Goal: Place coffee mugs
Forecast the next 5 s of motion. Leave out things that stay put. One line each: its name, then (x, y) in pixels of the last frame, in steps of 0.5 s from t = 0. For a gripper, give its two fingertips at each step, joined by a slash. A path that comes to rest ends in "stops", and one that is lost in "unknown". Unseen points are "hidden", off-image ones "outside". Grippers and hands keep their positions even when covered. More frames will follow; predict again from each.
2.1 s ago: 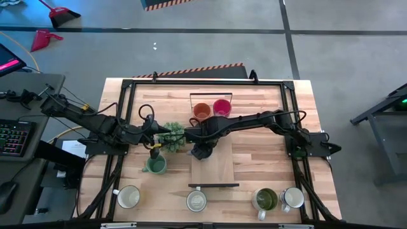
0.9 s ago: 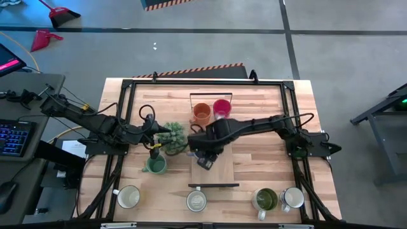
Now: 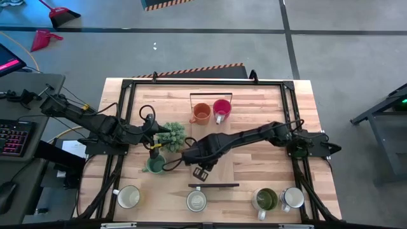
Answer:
robot's left gripper: (171, 132)/(173, 141) (171, 133)/(172, 142) (171, 133)/(172, 142) (171, 133)/(172, 142) (171, 133)/(172, 142) (171, 133)/(172, 142) (171, 136)/(172, 145) (171, 137)/(172, 145) (170, 137)/(171, 146) (152, 153)/(155, 159) (151, 156)/(155, 163)
robot's right gripper: (207, 164)/(209, 162) (206, 157)/(208, 155) (195, 160)/(197, 158) (197, 154)/(199, 152) (199, 148)/(201, 146) (199, 146)/(201, 143) (207, 152)/(209, 149) (217, 143)/(219, 140) (242, 130)/(244, 127) (250, 146)/(251, 143) (256, 146)/(257, 143)

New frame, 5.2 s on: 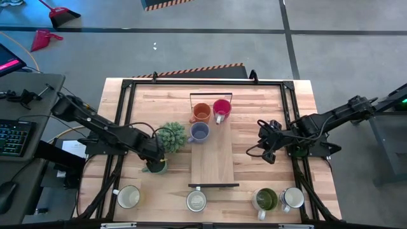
green mug: (156, 165) (156, 165) (159, 165) (165, 163) (189, 144) (198, 158) stops
robot's left gripper: (150, 157)/(155, 163) (153, 156)/(156, 160) (157, 158)/(157, 158) (164, 155)/(164, 156) (188, 135)/(188, 135) (198, 150)/(198, 150) (200, 150)/(200, 150) (199, 152)/(199, 152) stops
robot's right gripper: (257, 146)/(258, 143) (259, 146)/(259, 143) (262, 143)/(263, 140) stops

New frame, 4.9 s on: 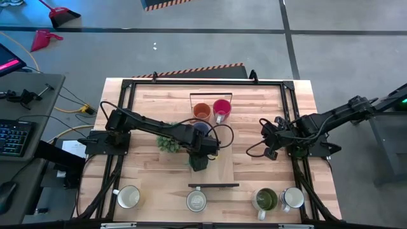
robot's left gripper: (198, 152)/(198, 153) (197, 150)/(199, 155) (195, 148)/(197, 154) (191, 137)/(193, 144) (174, 132)/(176, 139) (166, 130)/(168, 137) (154, 134)/(156, 142) (160, 143)/(162, 150) stops
robot's right gripper: (262, 141)/(263, 139) (262, 142)/(263, 139) (262, 142)/(263, 140) (262, 143)/(263, 140) (262, 163)/(261, 160) (265, 192)/(265, 187) (261, 194)/(261, 189) (263, 192)/(263, 187) (263, 193)/(263, 189) (262, 194)/(262, 189) (264, 186)/(264, 186)

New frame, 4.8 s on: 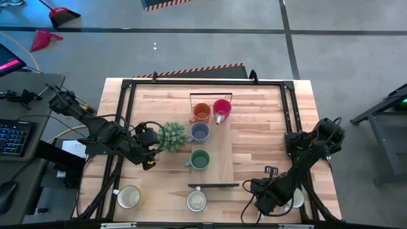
white mug with olive interior: (265, 200) (269, 191) (261, 172) (245, 158) (232, 161) (226, 168) (224, 170) (223, 172) stops
robot's right gripper: (264, 189)/(264, 187) (268, 179)/(268, 179) (266, 157)/(266, 157) (252, 144)/(252, 144) (237, 152)/(237, 152) (229, 160)/(229, 160) (228, 163)/(228, 163) (228, 164)/(228, 164) stops

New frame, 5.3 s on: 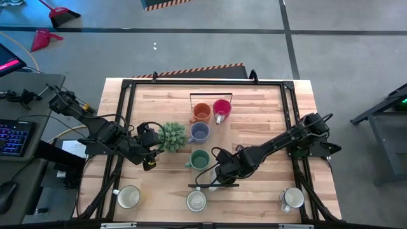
robot's right gripper: (226, 166)/(226, 166) (227, 165)/(227, 165) (226, 166)/(228, 164) (223, 164)/(225, 160) (211, 162)/(213, 158) (203, 169)/(204, 165) (200, 176)/(201, 172) (200, 178)/(201, 175) (199, 173)/(200, 170) (200, 169)/(201, 166) (199, 166)/(201, 163)

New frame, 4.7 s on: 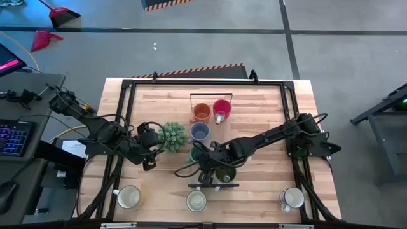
robot's right gripper: (200, 168)/(201, 164) (199, 167)/(201, 163) (213, 171)/(214, 167) (217, 171)/(218, 167) (220, 168)/(221, 165) (213, 166)/(214, 163) (228, 168)/(229, 164) (228, 162)/(229, 159) (226, 165)/(226, 161) (224, 166)/(224, 162) (223, 166)/(223, 163)

